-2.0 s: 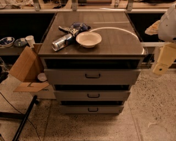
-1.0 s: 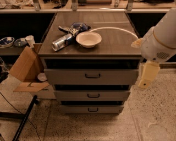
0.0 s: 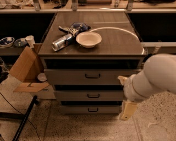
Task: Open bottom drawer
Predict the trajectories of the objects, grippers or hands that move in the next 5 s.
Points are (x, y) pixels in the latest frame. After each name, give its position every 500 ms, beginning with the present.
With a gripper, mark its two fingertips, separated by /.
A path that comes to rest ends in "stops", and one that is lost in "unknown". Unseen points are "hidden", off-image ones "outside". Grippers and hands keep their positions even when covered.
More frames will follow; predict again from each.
robot gripper with yellow fingers: (119, 77)/(121, 119) (115, 87)/(116, 126) (114, 90)/(114, 127) (112, 93)/(113, 128) (109, 98)/(110, 130) (106, 105)/(107, 133) (103, 116)/(104, 140) (101, 120)/(103, 140) (103, 119)/(102, 140) (106, 118)/(103, 140) (110, 117)/(103, 140)

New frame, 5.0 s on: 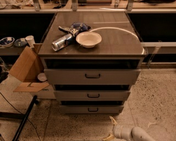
gray drawer with black handle: (92, 108) (92, 108) (92, 108) (92, 108) (92, 108) (92, 108) (92, 108) (92, 108) (92, 108) (92, 109) (92, 112)
robot gripper with yellow fingers: (110, 117)/(103, 140) (110, 110)/(103, 132) (109, 108)/(103, 129) (109, 106)/(103, 126) (109, 103)/(102, 123) (110, 101)/(102, 119) (111, 100)/(103, 116) (110, 100)/(102, 116) (110, 101)/(102, 116) (107, 104)/(103, 114) (107, 110)/(105, 117)

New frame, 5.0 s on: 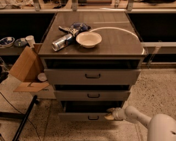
gray drawer with black handle: (92, 112) (92, 113) (92, 113) (92, 114) (92, 115) (92, 115) (92, 116) (92, 117) (92, 117) stops
robot gripper with yellow fingers: (107, 110)/(105, 117) (107, 112)/(105, 119) (107, 114)/(105, 120) (107, 115)/(105, 122) (108, 116)/(105, 123) (107, 118)/(105, 124) (108, 120)/(106, 127) (108, 120)/(106, 128) (108, 122)/(106, 129) (108, 123)/(106, 130) (109, 124)/(106, 132)

